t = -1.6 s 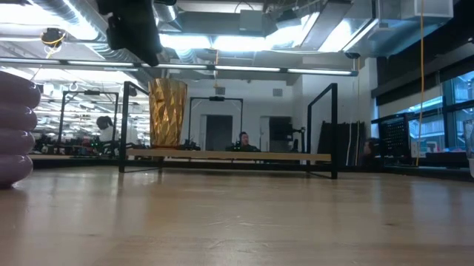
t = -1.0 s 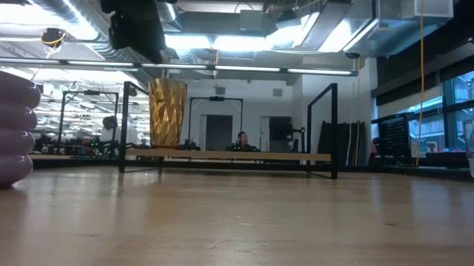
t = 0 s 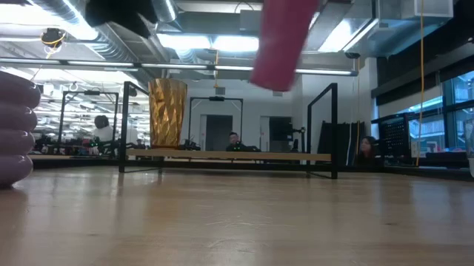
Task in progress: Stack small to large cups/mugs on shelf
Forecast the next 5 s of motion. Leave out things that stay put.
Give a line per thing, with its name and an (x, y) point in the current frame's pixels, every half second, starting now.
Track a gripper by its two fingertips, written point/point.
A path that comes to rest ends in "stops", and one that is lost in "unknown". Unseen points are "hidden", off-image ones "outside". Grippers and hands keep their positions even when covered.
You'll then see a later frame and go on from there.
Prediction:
pink plastic cup: (284, 37) (247, 68) (210, 99) (213, 103) (220, 108) (218, 108) (216, 114) (216, 119) (218, 122) (214, 121) (210, 121)
robot's left gripper: (149, 36)/(156, 24) (104, 37)/(110, 29) (89, 38)/(94, 31) (90, 38)/(97, 31) (94, 38)/(101, 31) stops
robot's right gripper: (283, 37)/(283, 38) (230, 64)/(230, 64) (223, 92)/(224, 92) (226, 94)/(226, 94) (232, 100)/(233, 100) (230, 100)/(231, 100) (231, 111)/(232, 111) (229, 110)/(230, 110) (226, 108)/(229, 110) (220, 106)/(222, 107) (215, 102)/(216, 103)

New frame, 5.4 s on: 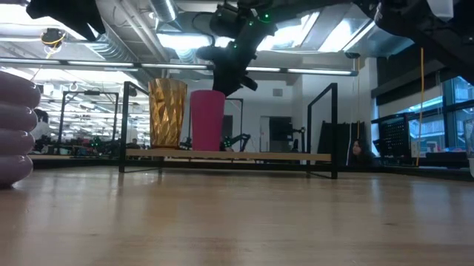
pink plastic cup: (207, 120) (200, 112) (204, 116) (207, 119) stops
robot's left gripper: (96, 40)/(104, 34) (96, 40)/(104, 34) (96, 40)/(104, 34) (96, 40)/(104, 34) (96, 40)/(104, 34) (96, 40)/(103, 34) (26, 42)/(9, 22) outside outside outside outside
robot's right gripper: (212, 104)/(214, 105) (205, 100)/(207, 101) (211, 104)/(213, 105) (214, 106)/(216, 106) (211, 104)/(217, 106) (198, 73)/(203, 78) outside outside outside outside outside

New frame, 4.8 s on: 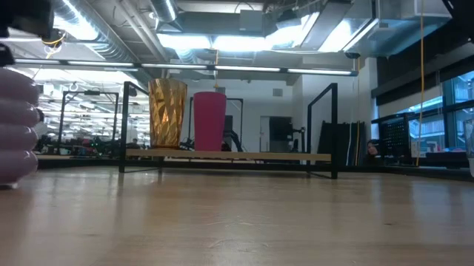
lilac ribbed mug: (15, 126) (18, 127) (55, 112) (136, 110) (215, 113) (264, 120) (270, 128) (268, 138) (258, 140) (251, 142) (251, 142)
robot's left gripper: outside outside (67, 105)/(67, 104) (156, 108)/(156, 107) (238, 106)/(239, 105) (258, 112)/(260, 111) (251, 118)/(255, 117) (255, 109)/(264, 106) (226, 85)/(234, 84) outside (118, 0)/outside
robot's right gripper: outside outside outside outside outside outside outside outside outside (303, 29)/(310, 39) (276, 92)/(287, 101)

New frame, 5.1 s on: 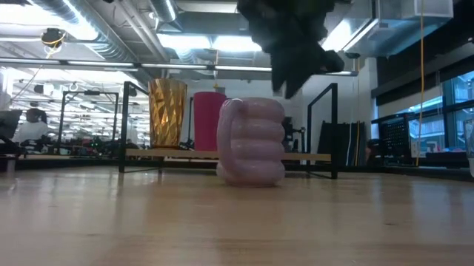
lilac ribbed mug: (251, 142) (220, 140) (218, 140) (225, 140) (240, 140) (251, 131) (265, 114) (263, 110) (252, 116) (256, 127) (254, 127)
robot's left gripper: outside (106, 14)/(107, 7) (102, 20)/(102, 15) (92, 34)/(92, 30) (91, 36)/(90, 30) (94, 34)/(94, 29) (96, 33)/(97, 28) (98, 30)/(99, 24) (106, 33)/(108, 27) (109, 29)/(112, 22) (109, 29)/(112, 22)
robot's right gripper: (274, 99)/(284, 106) (261, 98)/(272, 105) (245, 108)/(258, 114) (242, 122)/(255, 128) (255, 131)/(261, 133) (258, 131)/(262, 132) (273, 101)/(275, 101) (276, 101)/(278, 101) (266, 110)/(268, 111) (268, 120)/(270, 120) (264, 122)/(266, 122)

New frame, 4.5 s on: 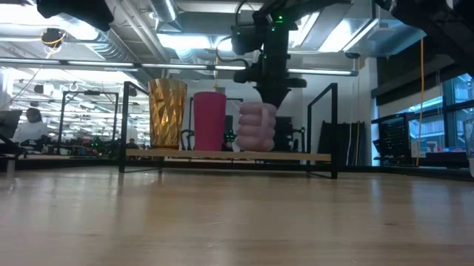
clear glass cup: (471, 148) (471, 148) (471, 148) (471, 148) (471, 148) (471, 148) (471, 148) (471, 148) (471, 147) (473, 146) (437, 110)
robot's left gripper: (109, 29)/(112, 22) (109, 29)/(112, 22) (109, 29)/(112, 22) (109, 30)/(111, 23) (108, 30)/(110, 23) (114, 27)/(117, 21) (116, 37)/(119, 31) stops
robot's right gripper: (268, 120)/(270, 120) (264, 122)/(266, 122) (263, 123)/(266, 123) (256, 120)/(265, 121) (277, 86)/(284, 85) (337, 46)/(343, 50) (456, 84)/(469, 88) outside outside outside outside

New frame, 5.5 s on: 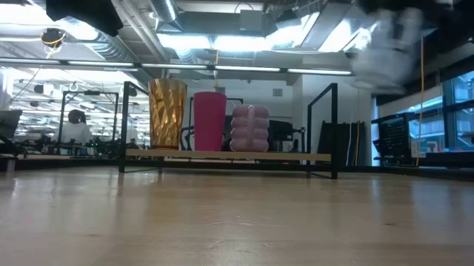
clear glass cup: (387, 53) (301, 73) (294, 99) (288, 124) (291, 128) (294, 133) stops
robot's left gripper: (118, 35)/(121, 29) (118, 35)/(121, 29) (118, 35)/(121, 29) (118, 35)/(121, 29) (117, 35)/(121, 30) (117, 35)/(121, 30) (116, 36)/(120, 30) (124, 31)/(128, 25) (109, 4)/outside outside outside
robot's right gripper: (403, 64)/(403, 64) (310, 75)/(310, 75) (301, 110)/(301, 110) (295, 123)/(295, 123) (300, 129)/(301, 129) (300, 129)/(302, 130) (288, 111)/(291, 111) outside outside outside outside

